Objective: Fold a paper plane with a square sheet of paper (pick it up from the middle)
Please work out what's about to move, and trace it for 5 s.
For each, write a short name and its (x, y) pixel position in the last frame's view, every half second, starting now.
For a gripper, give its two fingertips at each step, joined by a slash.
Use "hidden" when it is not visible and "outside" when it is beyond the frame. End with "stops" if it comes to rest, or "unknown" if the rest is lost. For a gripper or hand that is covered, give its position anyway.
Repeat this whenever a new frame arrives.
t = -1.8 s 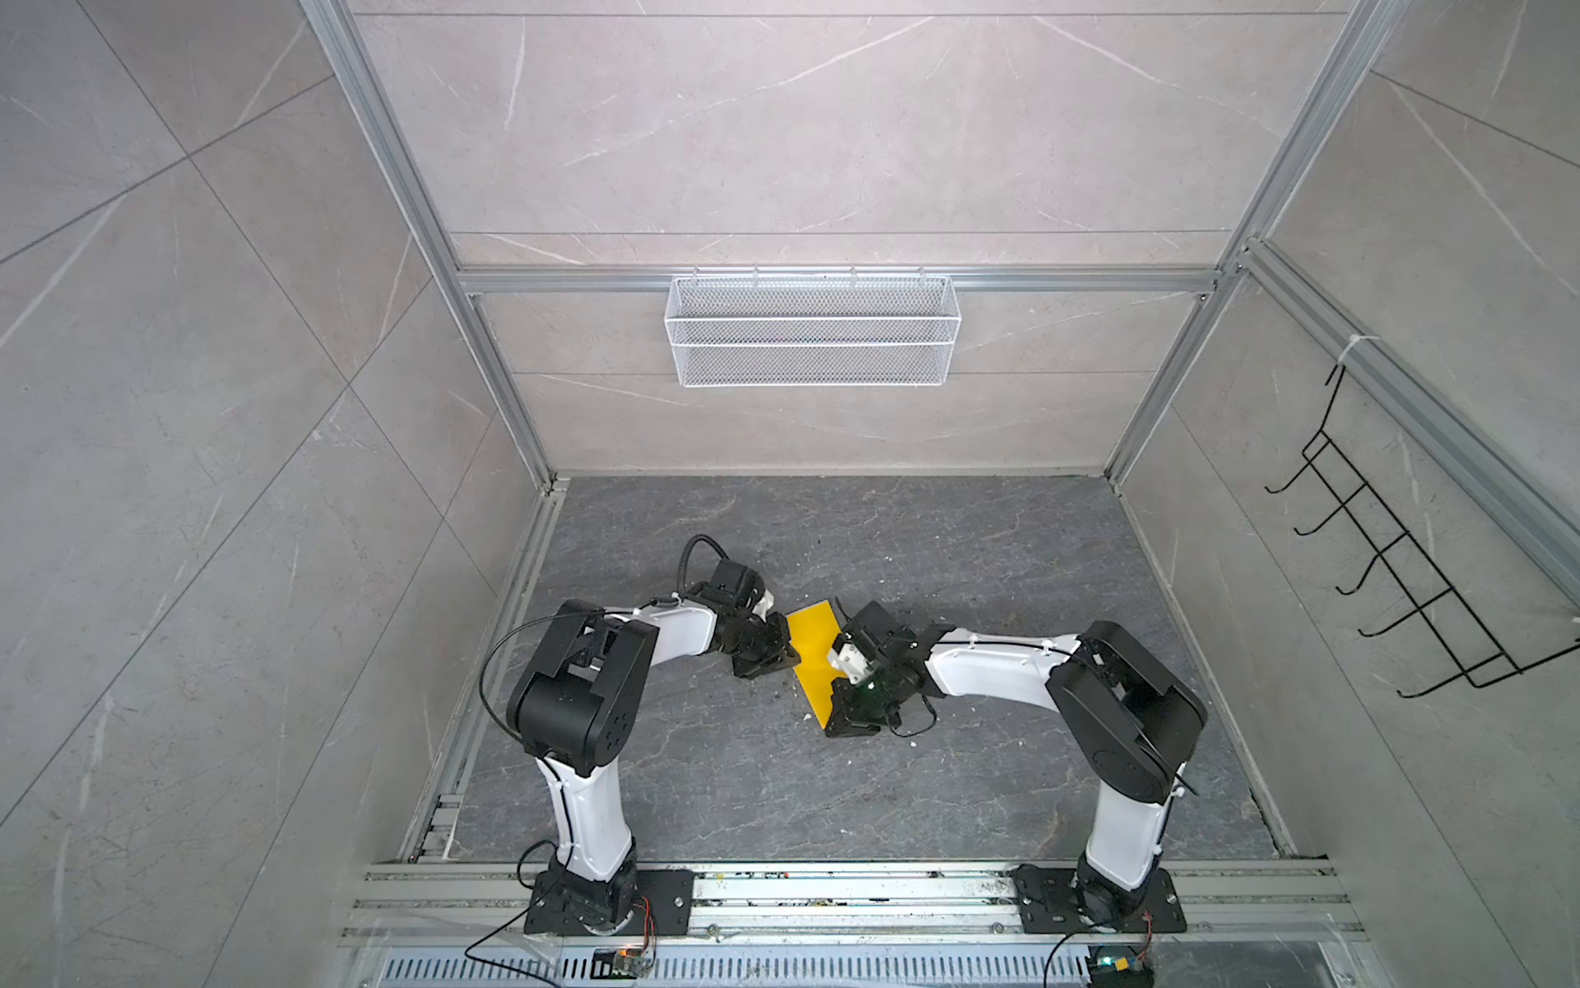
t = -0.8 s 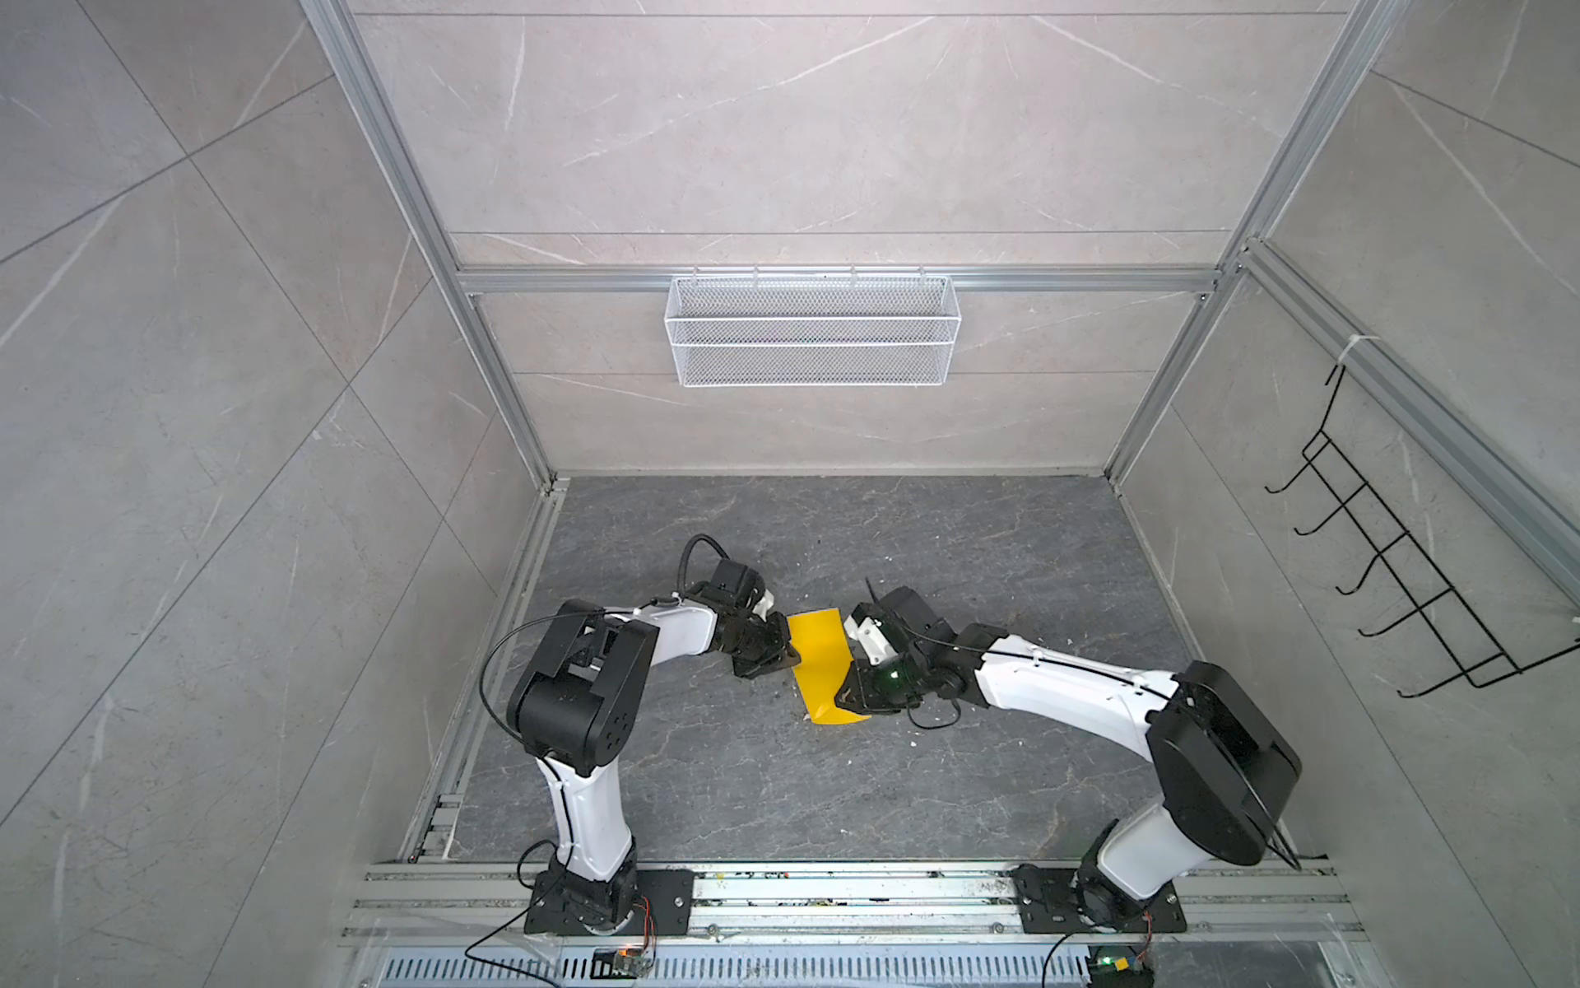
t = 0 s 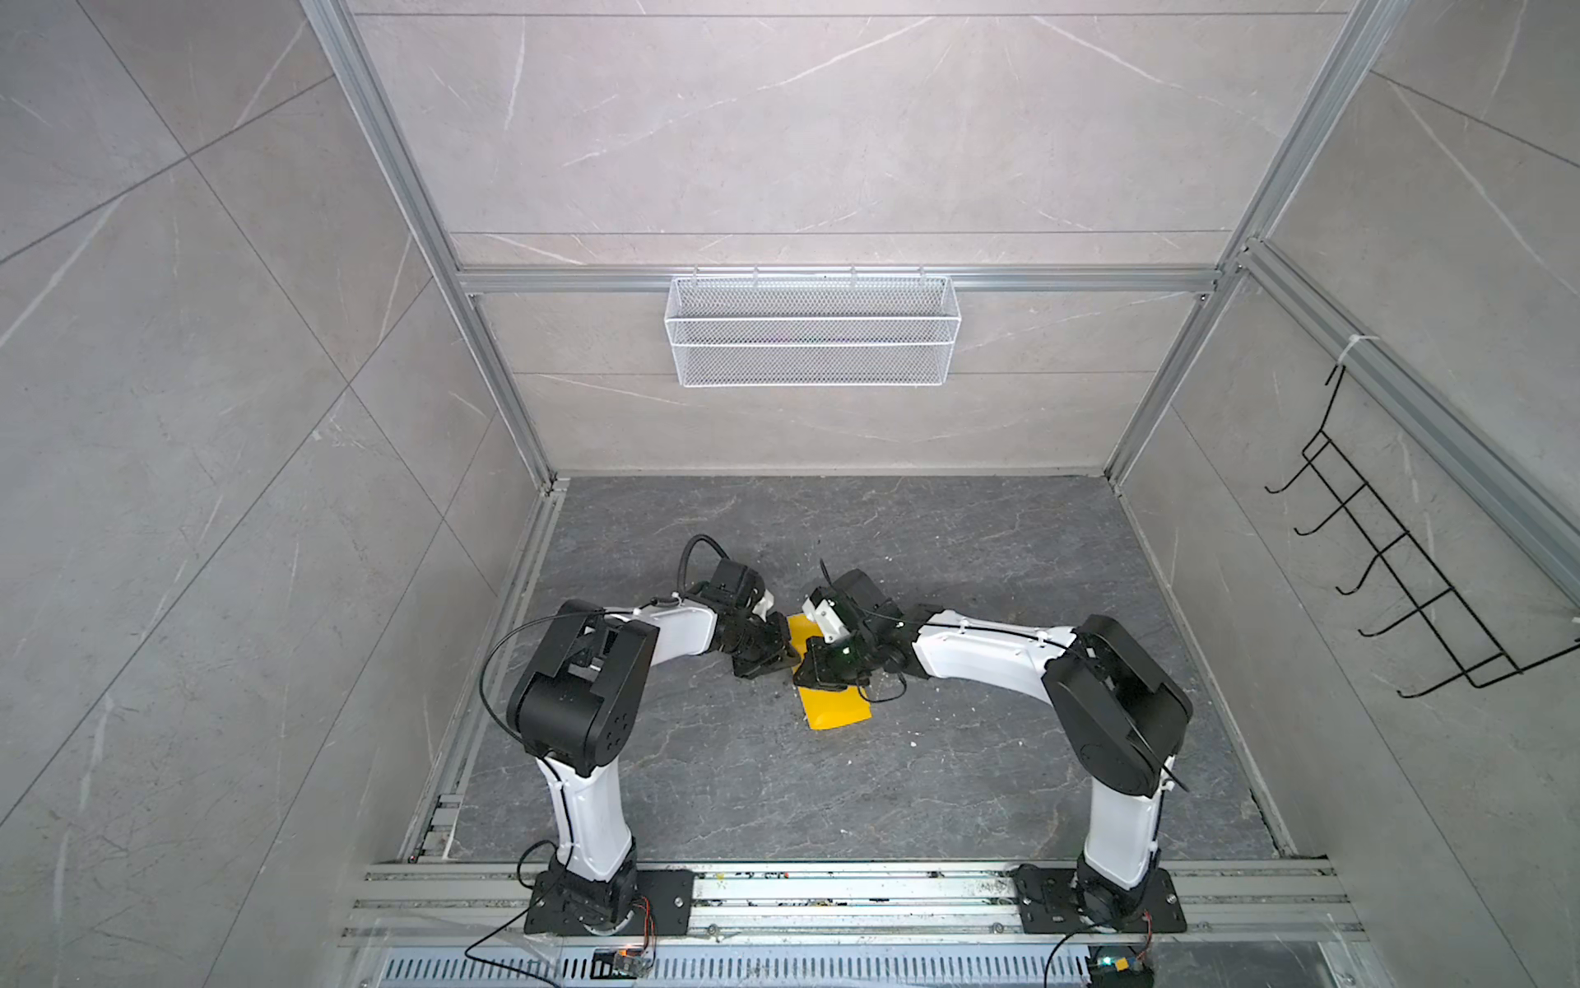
right gripper: (795, 684)/(793, 677) (795, 697)/(793, 689) (802, 709)/(800, 701) (799, 693)/(796, 686) (802, 688)/(799, 681) (812, 693)/(809, 686) (823, 701)/(820, 693) (831, 705)/(828, 698) (825, 700)/(823, 693) (819, 696)/(817, 688) (815, 692)/(812, 684)

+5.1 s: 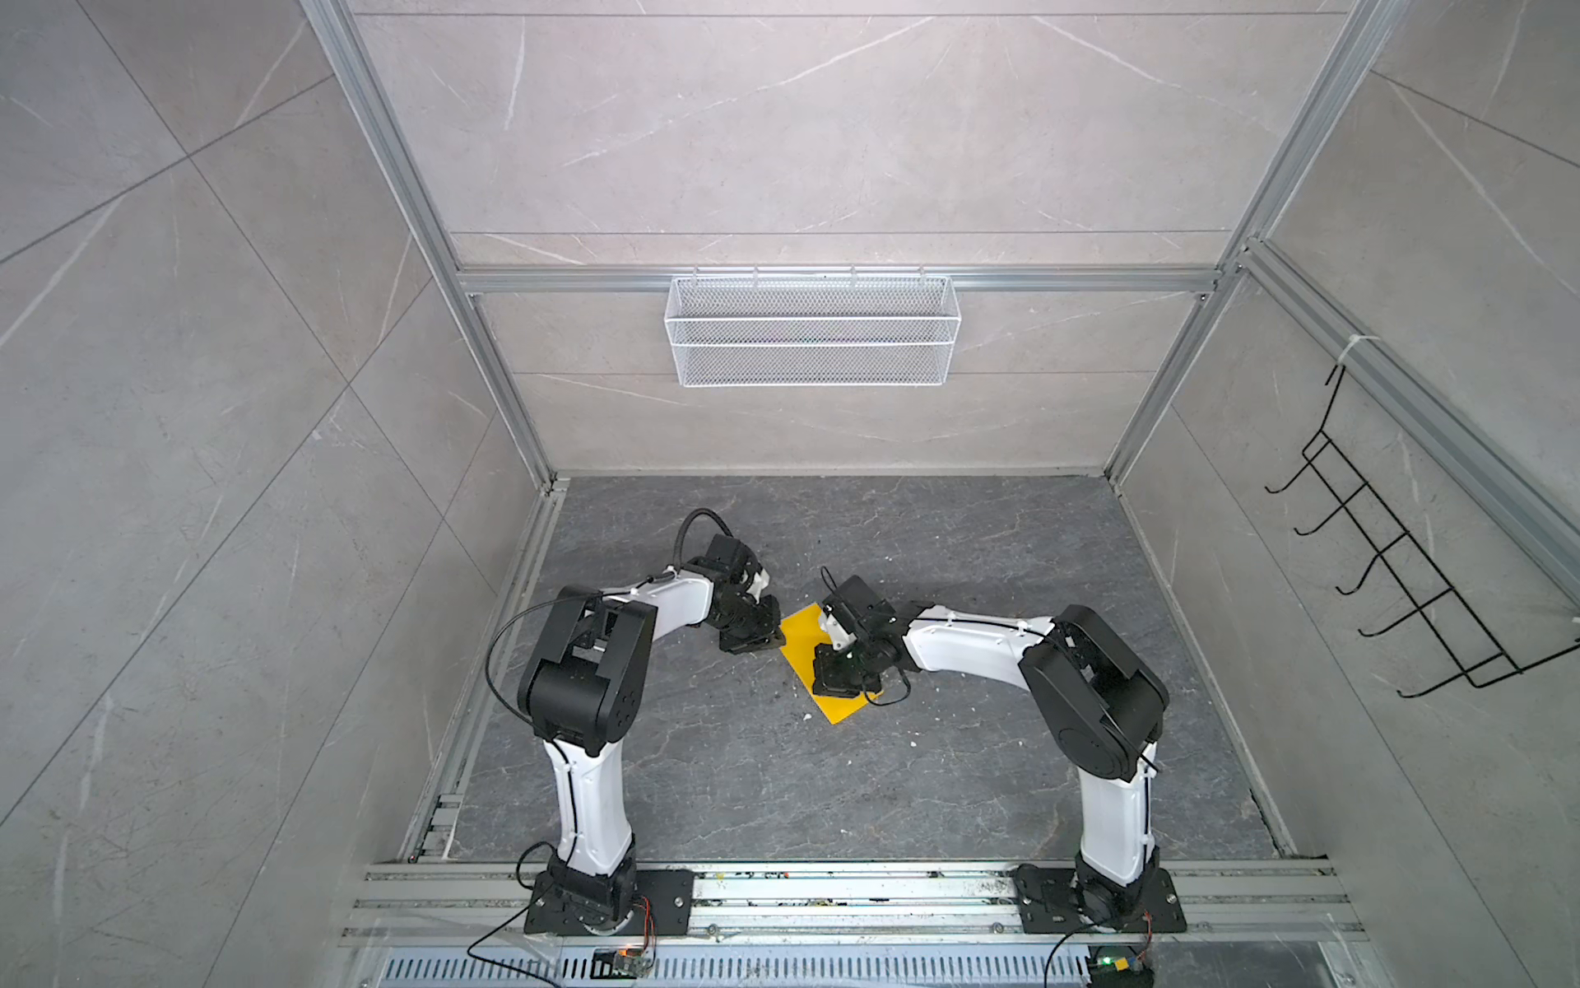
left gripper: (783, 645)/(785, 637) (770, 632)/(772, 625) (757, 619)/(760, 612) (771, 623)/(773, 615) (788, 629)/(791, 622) (805, 635)/(807, 628) (805, 644)/(807, 636) (805, 652)/(807, 644) (805, 659)/(807, 652) (809, 657)/(811, 650) (812, 674)/(814, 667)
right gripper: (815, 692)/(812, 684) (822, 668)/(819, 661) (829, 645)/(826, 638) (837, 660)/(835, 652) (846, 680)/(844, 673) (854, 699)/(852, 692) stops

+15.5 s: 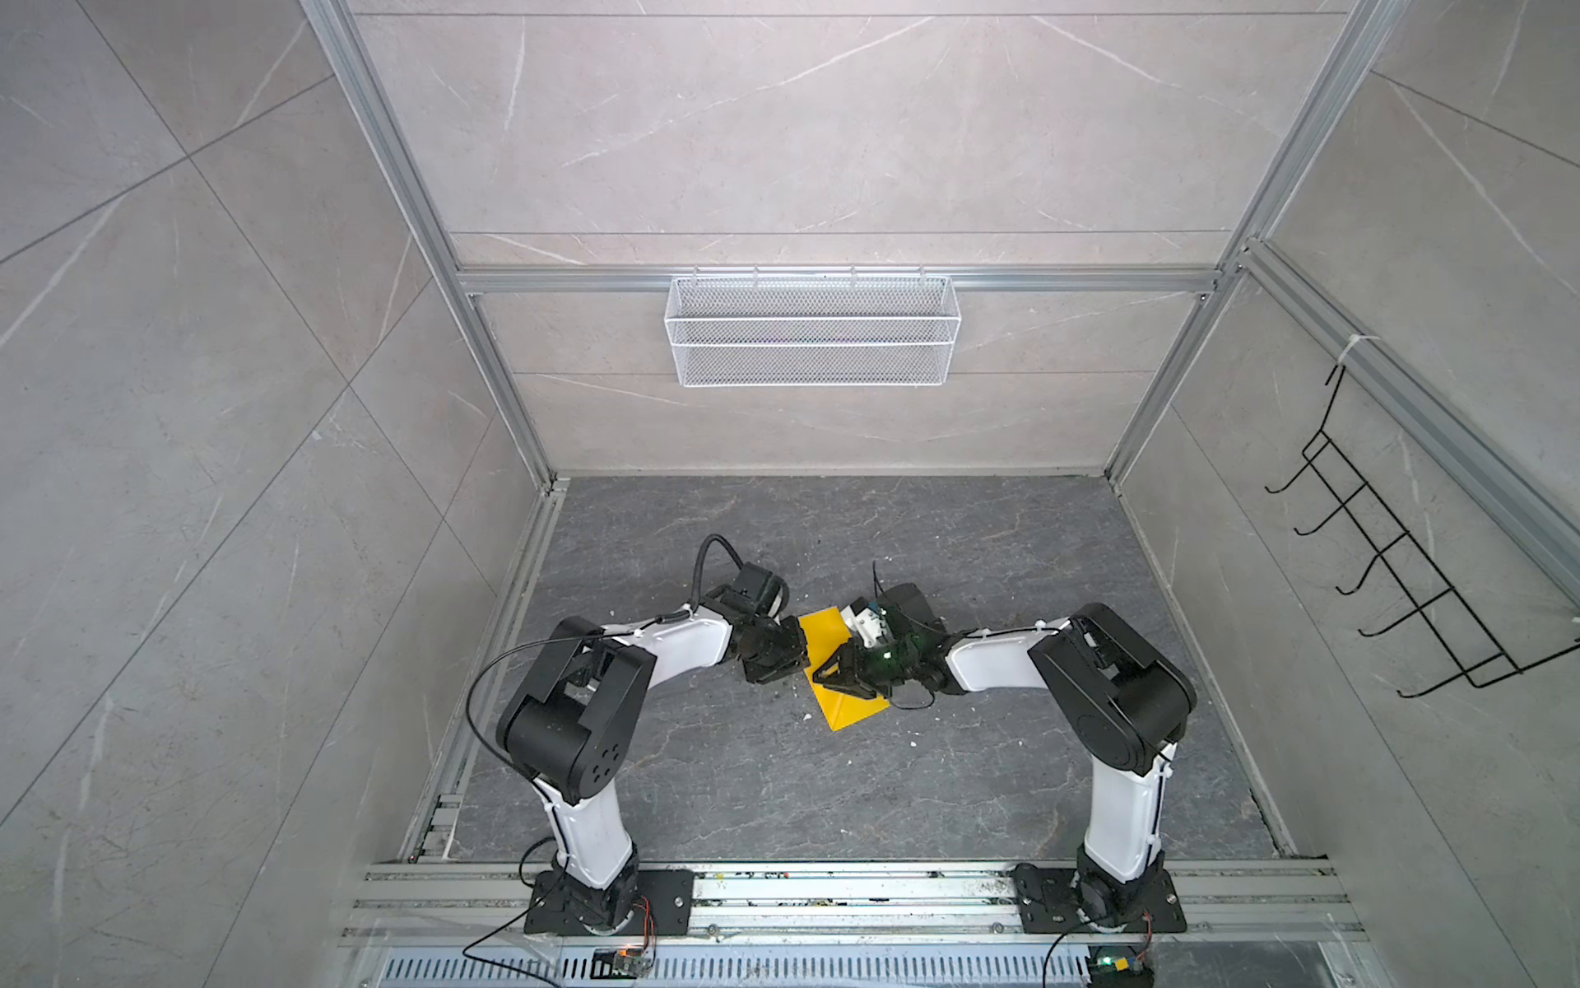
right gripper: (820, 687)/(812, 672) (820, 684)/(820, 679) (820, 684)/(820, 679) (825, 687)/(822, 682) (832, 709)/(829, 701) (837, 718)/(834, 711) (827, 674)/(825, 667) (844, 684)/(842, 677) (849, 669)/(847, 662) (851, 667)/(849, 660) (867, 658)/(865, 653)

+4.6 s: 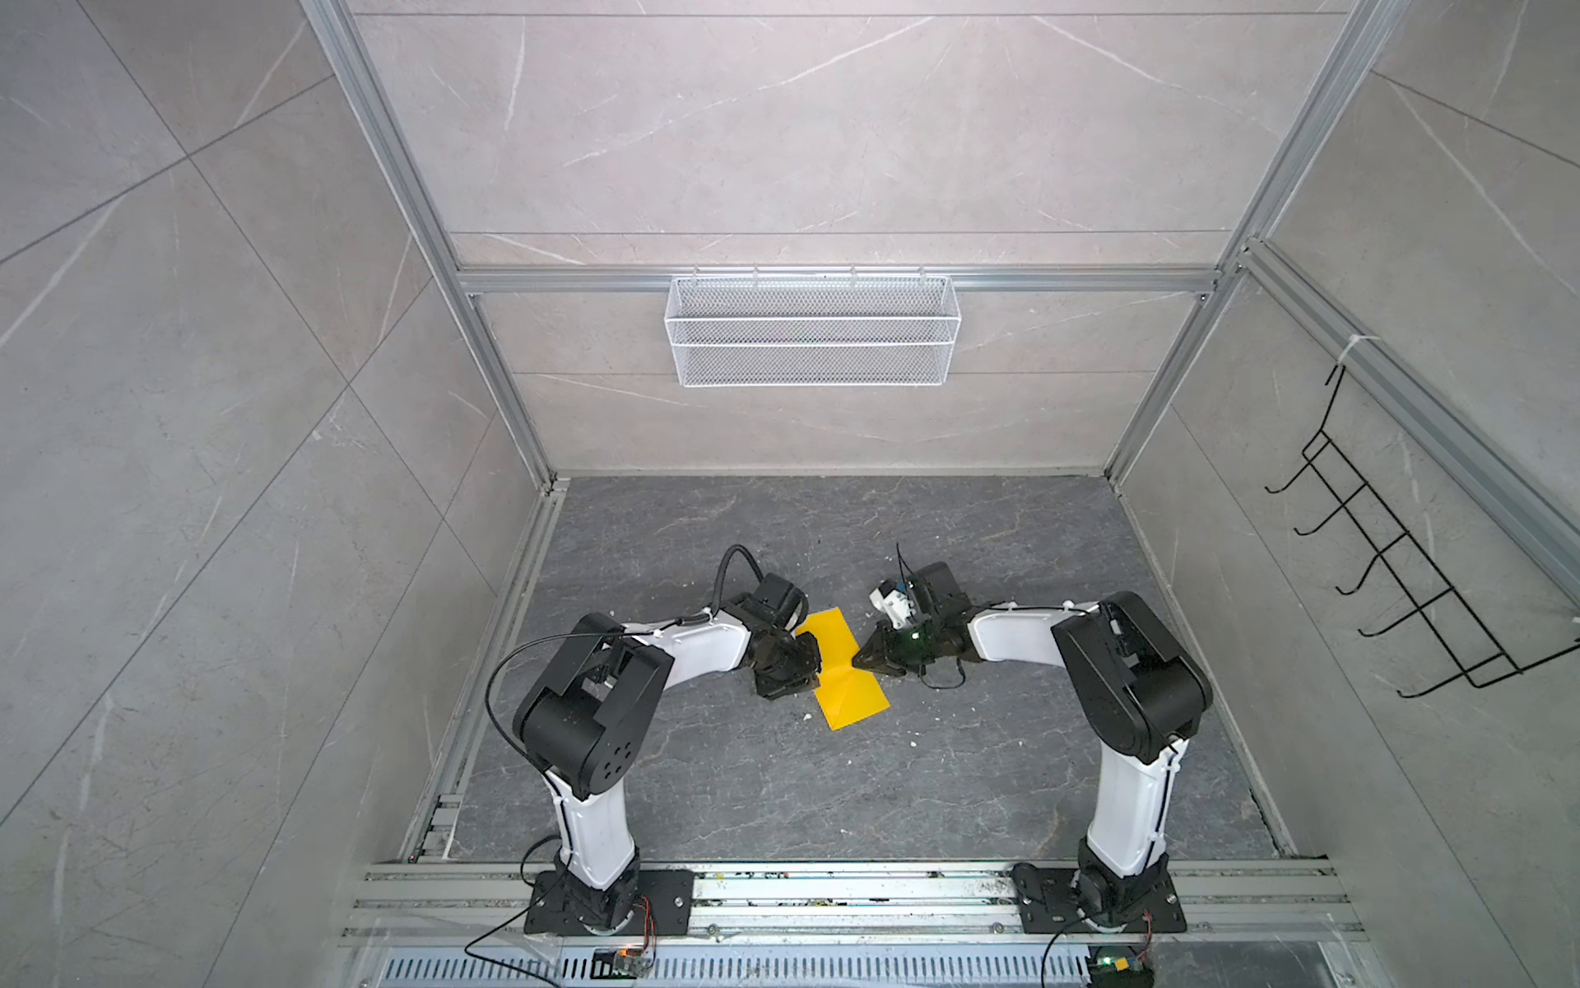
left gripper: (817, 684)/(820, 677) (817, 684)/(820, 677) (818, 681)/(821, 673) (826, 680)/(828, 673) (839, 712)/(842, 705) (838, 723)/(840, 716) (838, 720)/(841, 713) (847, 705)/(850, 697) stops

